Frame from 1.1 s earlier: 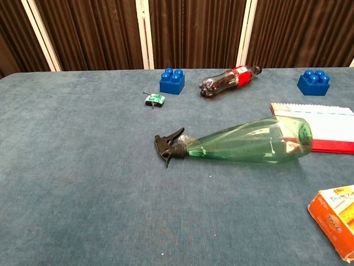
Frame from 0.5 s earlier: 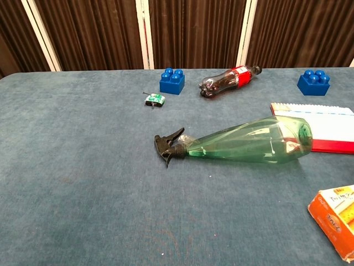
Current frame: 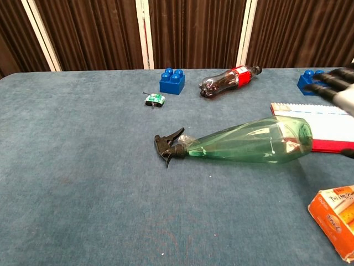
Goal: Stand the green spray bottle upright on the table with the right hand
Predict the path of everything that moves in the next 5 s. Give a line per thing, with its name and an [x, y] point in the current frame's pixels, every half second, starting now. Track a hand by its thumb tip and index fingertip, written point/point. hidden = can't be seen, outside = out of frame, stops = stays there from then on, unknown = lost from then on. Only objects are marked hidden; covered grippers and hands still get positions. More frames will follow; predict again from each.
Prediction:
green spray bottle: [246, 142] [246, 142] [246, 142] [244, 141] [243, 140] [233, 133] [227, 109] [221, 79] [231, 58] [259, 51] [270, 55]
white five-fingered robot right hand: [340, 152]/[305, 87] [293, 167]/[257, 109] [272, 171]/[235, 120] [257, 168]/[219, 119] [247, 165]/[215, 126] [237, 158]/[205, 122] [226, 135]/[198, 94] [218, 105]/[205, 55] [218, 82]/[223, 33] [242, 53]/[253, 20] [263, 66]/[256, 28]

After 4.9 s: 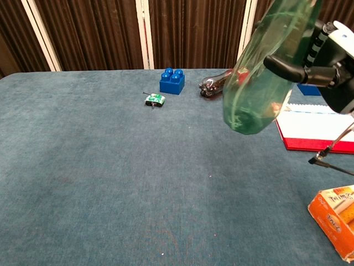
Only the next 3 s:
green spray bottle: [272, 51] [266, 69] [256, 97] [250, 103] [255, 99] [251, 98] [250, 98]
white five-fingered robot right hand: [265, 60]/[257, 24] [255, 90]/[252, 44] [242, 130]/[240, 85] [239, 138]/[233, 97] [248, 145]/[243, 94] [253, 138]/[247, 78] [305, 125]/[293, 59]

